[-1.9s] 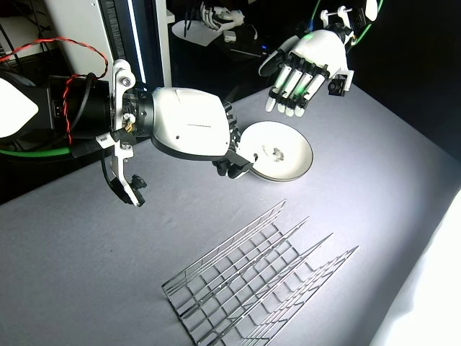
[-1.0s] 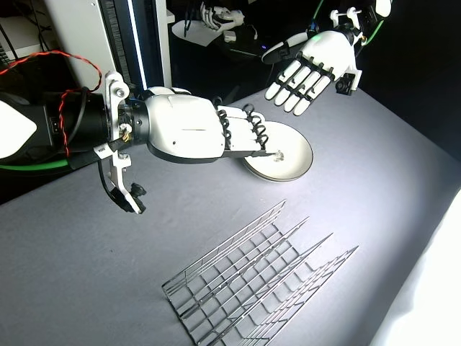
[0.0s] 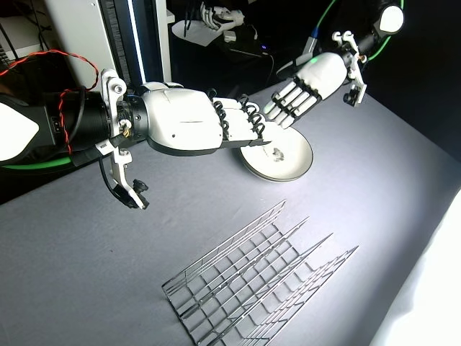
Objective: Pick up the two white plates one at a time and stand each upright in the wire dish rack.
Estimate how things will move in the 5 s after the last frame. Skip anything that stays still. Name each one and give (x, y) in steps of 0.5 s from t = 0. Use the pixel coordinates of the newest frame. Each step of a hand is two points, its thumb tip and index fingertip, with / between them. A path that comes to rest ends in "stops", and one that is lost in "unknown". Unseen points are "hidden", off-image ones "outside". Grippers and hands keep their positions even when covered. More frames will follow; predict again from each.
white plate with dark rim: (276, 151) (276, 151) (276, 151) (276, 150) (275, 150) (273, 150) (270, 152) (268, 153) stops
left robot hand: (187, 97)/(259, 110) (187, 102)/(254, 114) (193, 122)/(255, 125) (199, 139)/(256, 133) (203, 146)/(257, 133) (210, 154)/(259, 134) (218, 164)/(261, 137) (227, 173)/(264, 140) (233, 176)/(266, 143) (239, 173)/(262, 146) (241, 169)/(261, 146)
right robot hand: (278, 76)/(265, 112) (287, 90)/(275, 127) (291, 95)/(279, 133) (292, 99)/(280, 137) (287, 101)/(276, 137) (283, 103)/(271, 139) (277, 107)/(266, 141) (271, 111)/(261, 144) stops

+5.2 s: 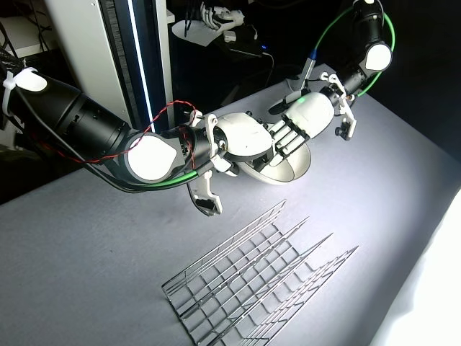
white plate with dark rim: (265, 154) (268, 151) (279, 150) (295, 151) (309, 148) (312, 160) (301, 196) (290, 233) (267, 268) (250, 290) (246, 291)
left robot hand: (241, 167)/(261, 146) (249, 158)/(269, 139) (266, 143)/(288, 129) (285, 134)/(310, 124) (298, 131)/(328, 119) (301, 145)/(334, 132) (287, 184)/(322, 174) (273, 223)/(311, 215) (250, 262)/(287, 256) (233, 285)/(270, 280) (226, 279)/(275, 282)
right robot hand: (270, 112)/(260, 144) (289, 100)/(285, 138) (301, 88)/(311, 129) (308, 81)/(330, 122) (315, 73)/(336, 114) (319, 69)/(339, 110) (318, 70)/(336, 112) (316, 72)/(333, 113) (316, 74)/(332, 114) (316, 75)/(332, 116) (306, 77)/(318, 118)

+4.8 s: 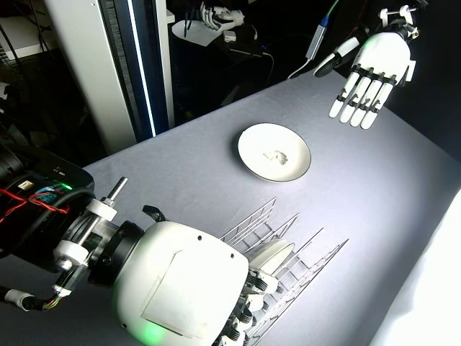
white plate with dark rim: (275, 152) (275, 152) hidden (275, 152) (279, 152) (283, 152) (287, 151) stops
left robot hand: (230, 285)/(268, 278) (220, 270)/(285, 287) (270, 169)/(364, 163) (210, 166)/(297, 130) (218, 166)/(294, 127) (227, 166)/(292, 125) (235, 167)/(290, 123) (249, 170)/(295, 131) (263, 174)/(301, 139) (269, 165)/(292, 143) (269, 157)/(292, 138)
right robot hand: (316, 76)/(331, 117) (292, 78)/(298, 119) (281, 85)/(281, 129) (278, 95)/(285, 132) (279, 97)/(286, 135) (280, 99)/(286, 139) (281, 102)/(287, 142) (281, 102)/(287, 142) (281, 102)/(287, 142) (281, 102)/(287, 142) (283, 100)/(291, 137)

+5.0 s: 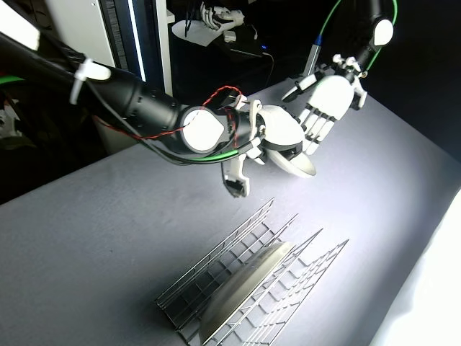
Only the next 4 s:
white plate with dark rim: (287, 148) (293, 135) (299, 122) (298, 133) (292, 156) (277, 203) (264, 224) (263, 227) (262, 230)
left robot hand: (269, 157)/(292, 138) (279, 133)/(303, 119) (289, 109)/(315, 101) (288, 115)/(318, 109) (280, 138)/(314, 133) (260, 191)/(297, 185) (246, 215)/(285, 209) (253, 187)/(309, 180) (260, 159)/(334, 150)
right robot hand: (283, 100)/(291, 137) (295, 89)/(308, 127) (306, 77)/(326, 117) (311, 76)/(332, 117) (314, 77)/(336, 120) (317, 79)/(335, 121) (314, 80)/(331, 122) (311, 79)/(326, 121) (308, 78)/(321, 119)

